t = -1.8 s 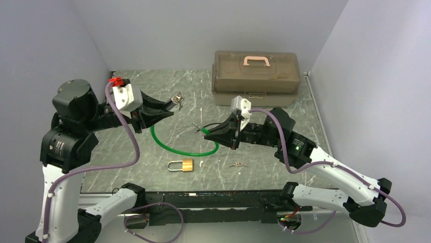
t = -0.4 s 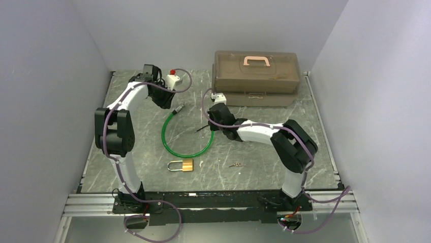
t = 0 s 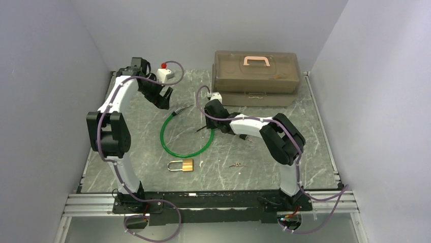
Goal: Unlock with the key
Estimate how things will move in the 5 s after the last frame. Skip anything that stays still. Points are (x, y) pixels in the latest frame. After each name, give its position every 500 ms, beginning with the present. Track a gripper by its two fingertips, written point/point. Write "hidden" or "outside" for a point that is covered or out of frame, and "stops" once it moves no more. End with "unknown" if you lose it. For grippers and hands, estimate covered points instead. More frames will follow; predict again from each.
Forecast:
small silver keys: (238, 165) (238, 165) hidden hidden hidden hidden hidden hidden (197, 145) (189, 144) (187, 144)
robot's left gripper: (157, 99)/(168, 108) (136, 108)/(152, 120) (139, 138)/(154, 150) (138, 140)/(153, 153) (137, 141)/(152, 154) (135, 141)/(151, 154) (135, 141)/(150, 154) (162, 136)/(170, 153) (185, 136)/(187, 155) (192, 146)/(187, 165) (190, 153)/(190, 156)
robot's right gripper: (207, 123)/(213, 122) (212, 107)/(230, 107) (228, 166)/(246, 161) (232, 166)/(249, 161) (232, 163)/(241, 160) (234, 165)/(237, 164) (230, 164)/(230, 164) (215, 154)/(215, 154) (198, 142)/(198, 142) (190, 142)/(190, 142) (187, 140)/(187, 140)

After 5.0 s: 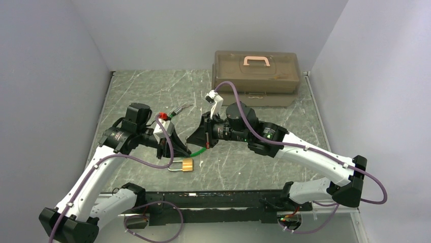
small silver keys: (187, 144) (187, 146) (185, 147) (183, 150) (182, 152) (182, 152) (182, 152) hidden hidden (182, 156) (183, 157)
robot's left gripper: (190, 153)/(190, 155) (189, 153)/(189, 153) (187, 152)/(187, 152) (181, 155)/(181, 155) (181, 157)/(181, 157) (181, 157)/(181, 157) (180, 157)/(180, 157) (180, 157)/(180, 157) (180, 157)/(180, 157) stops
robot's right gripper: (187, 140)/(187, 140) (190, 143)/(190, 143) (189, 151)/(192, 148) (194, 141)/(200, 134) (182, 149)/(183, 146) (184, 144)/(188, 137) (179, 147)/(181, 142) (177, 150)/(178, 146) (176, 154)/(178, 149) (179, 152)/(179, 152) (183, 156)/(183, 156)

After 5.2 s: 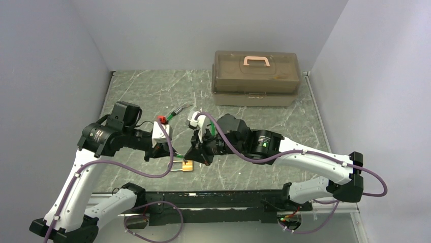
small silver keys: (183, 158) (182, 158) (181, 157) (180, 157) (180, 156) (189, 159) (216, 155) (232, 141) (234, 136) (234, 136) (230, 137)
robot's left gripper: (177, 154)/(177, 155) (179, 157)/(179, 157) (178, 156)/(178, 156) (178, 156)/(178, 156) (178, 155)/(178, 155) (177, 140)/(177, 162) (176, 153)/(177, 172) (184, 159)/(182, 177) (186, 157)/(184, 174) (189, 164)/(186, 173) (185, 160)/(183, 170)
robot's right gripper: (184, 157)/(184, 157) (183, 154)/(183, 154) (183, 154)/(187, 146) (178, 155)/(180, 150) (181, 154)/(181, 154) (193, 155)/(193, 155) (219, 156)/(219, 156) (235, 137)/(235, 137) (236, 132)/(236, 132) stops

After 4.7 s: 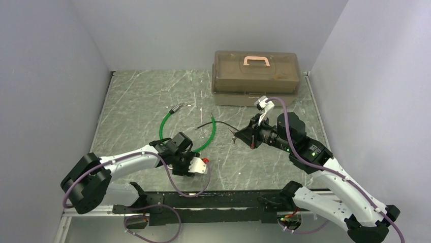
brass padlock: hidden hidden (177, 132) (176, 141) (181, 157) (183, 171) (184, 178) (183, 180) stops
small silver keys: (234, 136) (227, 137) (222, 138) (218, 142) (219, 145) (216, 155) (206, 170) hidden hidden hidden hidden
robot's left gripper: (189, 163)/(186, 173) (189, 143)/(186, 154) (182, 124)/(181, 138) (184, 131)/(183, 145) (189, 151)/(185, 166) (193, 167)/(189, 174) (194, 175)/(189, 182) stops
robot's right gripper: (235, 133)/(235, 133) (229, 133)/(229, 133) (223, 136)/(223, 136) (220, 138)/(220, 138) (221, 134)/(221, 134) (223, 155)/(223, 155) (217, 168)/(217, 168) (210, 172)/(210, 172) (207, 174)/(207, 174) (204, 176)/(204, 176) (203, 176)/(203, 176)

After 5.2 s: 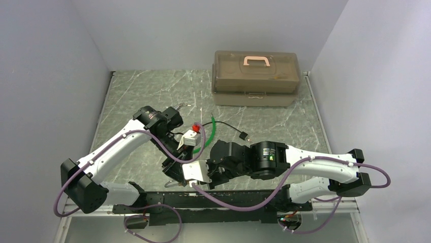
robot's right gripper: (203, 176)/(203, 176) (202, 176)/(202, 176) (201, 176)/(201, 176) (199, 176)/(199, 176) (200, 175)/(200, 175) (200, 174)/(200, 174) (198, 176)/(198, 176) (197, 176)/(197, 176) (196, 176)/(196, 176) stops

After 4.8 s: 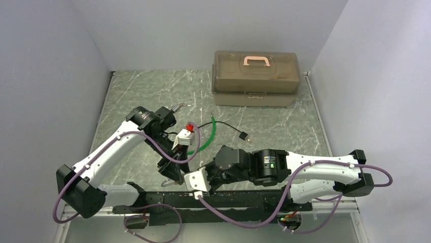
brass padlock: (178, 181) (179, 182) (179, 181) (179, 179) (182, 180) (182, 180) (181, 179) (185, 176) (182, 159) (180, 153) (179, 152)
robot's left gripper: (188, 174)/(183, 183) (189, 176)/(183, 185) (190, 175)/(184, 184) (190, 174)/(184, 182) (193, 174)/(186, 183) (192, 174)/(185, 183) (191, 172)/(185, 181) (189, 139)/(182, 159) (181, 138)/(178, 163) (185, 148)/(181, 165) (183, 153)/(183, 156)
robot's right gripper: (193, 175)/(193, 175) (194, 176)/(194, 176) (191, 176)/(191, 176) (191, 176)/(190, 173) (196, 175)/(192, 159) (194, 182)/(189, 168) (187, 177)/(187, 176) (193, 174)/(193, 173) (188, 155)/(189, 154) (183, 153)/(183, 152) (182, 154)/(182, 151)

